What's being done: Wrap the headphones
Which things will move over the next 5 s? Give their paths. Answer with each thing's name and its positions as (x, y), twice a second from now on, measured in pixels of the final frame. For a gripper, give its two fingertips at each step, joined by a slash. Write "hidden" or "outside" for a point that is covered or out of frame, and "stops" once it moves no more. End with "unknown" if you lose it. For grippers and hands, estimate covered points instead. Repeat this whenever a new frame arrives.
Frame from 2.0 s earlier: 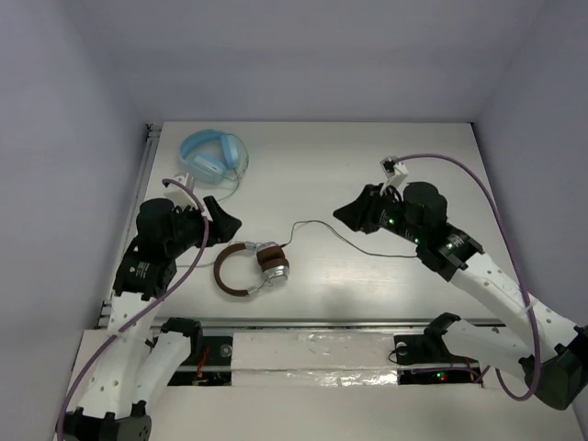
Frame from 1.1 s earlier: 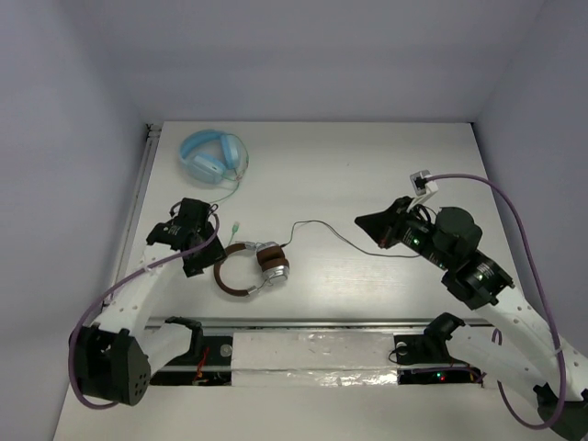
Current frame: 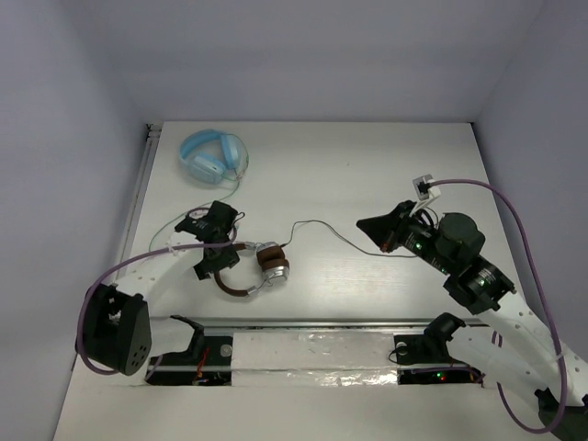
brown and silver headphones: (254, 267) (255, 266) (266, 254) (288, 220) (296, 200) (288, 180) (286, 177) (274, 180) (267, 185) (283, 209) (298, 241)
robot's left gripper: (209, 275)/(228, 267) (219, 279)/(230, 276) (228, 257)/(231, 256) (248, 207)/(251, 207) (260, 193)/(263, 194) (253, 165)/(255, 165) (255, 158)/(258, 157) (242, 188)/(244, 187) (224, 195)/(226, 193) (241, 213)/(244, 212) (254, 237)/(258, 237)
robot's right gripper: (356, 223)/(356, 223) (360, 220)/(360, 220) (350, 221)/(356, 220) (340, 217)/(362, 215) (340, 215)/(359, 213) (339, 216)/(355, 212) (334, 215)/(334, 215) (312, 238)/(312, 238) (295, 277)/(295, 277) (286, 282)/(286, 282) (303, 271)/(303, 271)

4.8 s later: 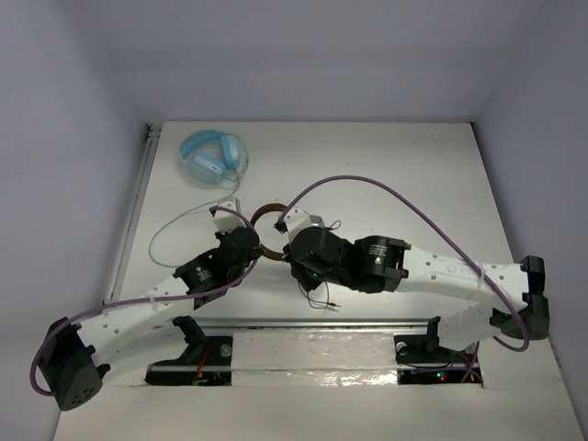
brown and silver headphones: (294, 234) (304, 251) (313, 267) (314, 272) (311, 271) (309, 249) (296, 209) (297, 181) (296, 173) (306, 203) (309, 241)
robot's left gripper: (252, 234)/(256, 233) (259, 243)/(263, 244) (285, 248)/(288, 250) (281, 238)/(283, 239) (286, 236)/(288, 238) (279, 220)/(282, 222) (251, 196)/(254, 197) (250, 174)/(254, 173) (258, 178)/(261, 176) (268, 201)/(271, 200) (263, 236)/(267, 236)
robot's right gripper: (292, 272)/(292, 272) (320, 268)/(320, 268) (334, 244)/(334, 244) (360, 219)/(360, 219) (355, 210)/(358, 209) (327, 214)/(347, 206) (352, 216)/(352, 216) (333, 250)/(333, 250) (311, 278)/(311, 278) (298, 263)/(298, 263) (313, 254)/(313, 254)

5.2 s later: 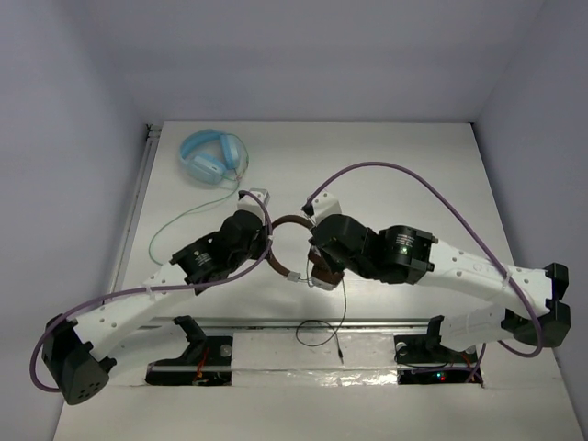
brown and silver headphones: (310, 254) (317, 275) (311, 265) (311, 248) (311, 236) (308, 209) (295, 183) (289, 169) (269, 178) (286, 243) (304, 268)
robot's left gripper: (268, 239)/(271, 240) (285, 247)/(288, 248) (281, 235)/(284, 237) (280, 214)/(283, 216) (281, 202)/(283, 203) (271, 180)/(273, 181) (253, 163)/(256, 163) (248, 160)/(251, 160) (222, 179)/(225, 177) (242, 241)/(245, 240) (262, 263)/(266, 263)
robot's right gripper: (322, 250)/(322, 250) (346, 234)/(346, 234) (338, 240)/(339, 240) (330, 248)/(334, 246) (312, 258)/(316, 256) (301, 277)/(307, 274) (300, 292)/(303, 291) (293, 310)/(293, 310) (275, 350)/(275, 350) (287, 314)/(287, 314) (326, 259)/(326, 259)

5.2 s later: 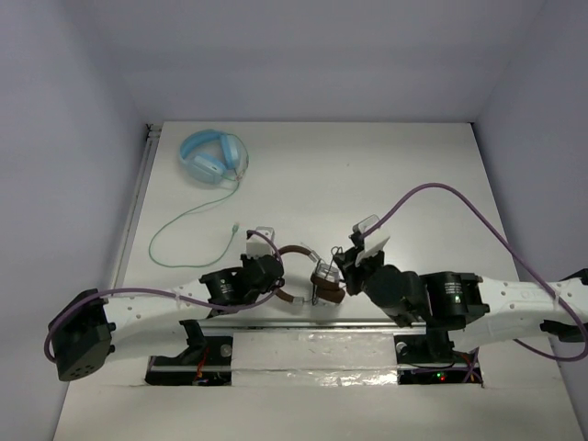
brown and silver headphones: (311, 277) (328, 291) (322, 284) (316, 265) (315, 248) (316, 238) (317, 232) (314, 210) (318, 211) (328, 236) (332, 247)
robot's left gripper: (269, 270)/(272, 270) (290, 275)/(293, 277) (280, 250)/(283, 251) (275, 232)/(278, 233) (272, 218)/(276, 219) (275, 209)/(278, 210) (274, 205)/(277, 206) (266, 199)/(269, 198) (275, 208)/(279, 207) (293, 238)/(297, 238) (295, 246)/(299, 246)
robot's right gripper: (334, 254)/(334, 254) (359, 225)/(359, 225) (349, 237)/(349, 237) (335, 247)/(341, 246) (348, 241)/(356, 239) (337, 255)/(351, 247) (329, 257)/(329, 257) (315, 269)/(315, 269) (316, 263)/(316, 263) (305, 247)/(305, 247) (317, 238)/(317, 238)

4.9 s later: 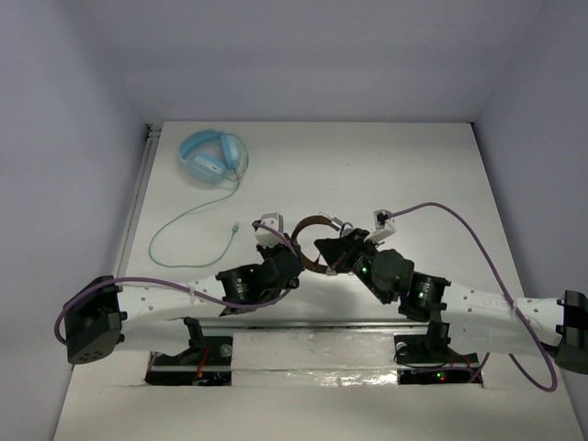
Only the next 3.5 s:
brown and silver headphones: (332, 246) (334, 255) (341, 266) (348, 271) (350, 263) (346, 219) (359, 194) (365, 193)
robot's left gripper: (295, 245)/(299, 245) (298, 258)/(301, 258) (300, 267)/(303, 267) (304, 270)/(307, 270) (308, 257)/(312, 258) (303, 218)/(306, 217) (324, 193)/(327, 193) (307, 192)/(327, 192)
robot's right gripper: (315, 240)/(315, 240) (327, 231)/(328, 231) (337, 226)/(341, 229) (348, 219)/(359, 226) (380, 210)/(380, 210) (398, 216)/(398, 216) (401, 217)/(401, 217) (404, 215)/(404, 215)

